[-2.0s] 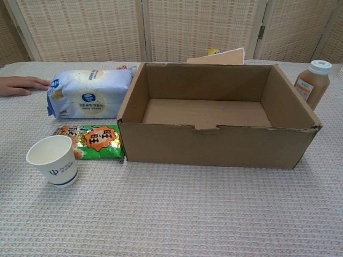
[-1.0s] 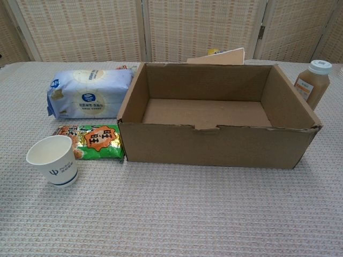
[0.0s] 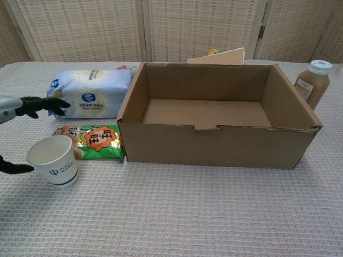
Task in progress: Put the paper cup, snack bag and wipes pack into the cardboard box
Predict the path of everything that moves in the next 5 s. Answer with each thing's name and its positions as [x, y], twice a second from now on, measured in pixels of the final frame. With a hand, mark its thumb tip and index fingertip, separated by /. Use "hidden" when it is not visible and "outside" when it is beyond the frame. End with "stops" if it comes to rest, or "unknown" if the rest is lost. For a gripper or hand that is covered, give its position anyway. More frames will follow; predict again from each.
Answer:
white paper cup: [55, 160] [55, 160] [55, 160] [53, 162] [49, 152] [43, 65] [123, 52] [169, 84] [166, 111] [172, 105] [186, 100]
five-fingered robot hand: [33, 169]/[69, 105] [34, 176]/[69, 115] [40, 177]/[73, 120] [44, 176]/[70, 140] [41, 164]/[63, 130] [32, 76]/[60, 39] [114, 60]/[138, 26] [157, 65]/[185, 18] [110, 73]/[141, 17] [51, 116]/[86, 64] [51, 149]/[83, 104]

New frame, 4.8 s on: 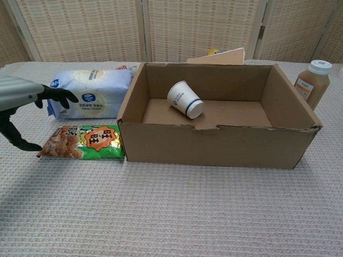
green and orange snack bag: [83, 142] [83, 142] [83, 142] [83, 142] [71, 131] [51, 93] [104, 50] [174, 44] [192, 84] [189, 128] [189, 128]
five-fingered robot hand: [41, 149]/[77, 101] [66, 150]/[93, 109] [70, 155]/[95, 116] [75, 158]/[96, 123] [68, 141]/[82, 114] [47, 101]/[61, 72] [98, 59]/[112, 26] [171, 54]/[182, 19] [192, 77]/[198, 37] [164, 67]/[182, 12] [109, 79]/[130, 36]

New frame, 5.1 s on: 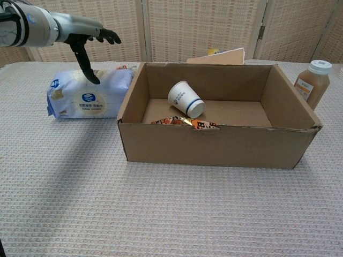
light blue wipes pack: [89, 94] [89, 94] [89, 94] [86, 92] [83, 61] [99, 9] [181, 22] [220, 59] [204, 100] stops
five-fingered robot hand: [99, 83]/[120, 42] [96, 93]/[110, 56] [87, 102]/[100, 68] [80, 97]/[88, 69] [74, 63]/[82, 40] [87, 6]/[95, 0] [165, 25]/[170, 5] [203, 70]/[205, 28] [183, 61]/[194, 12] outside outside

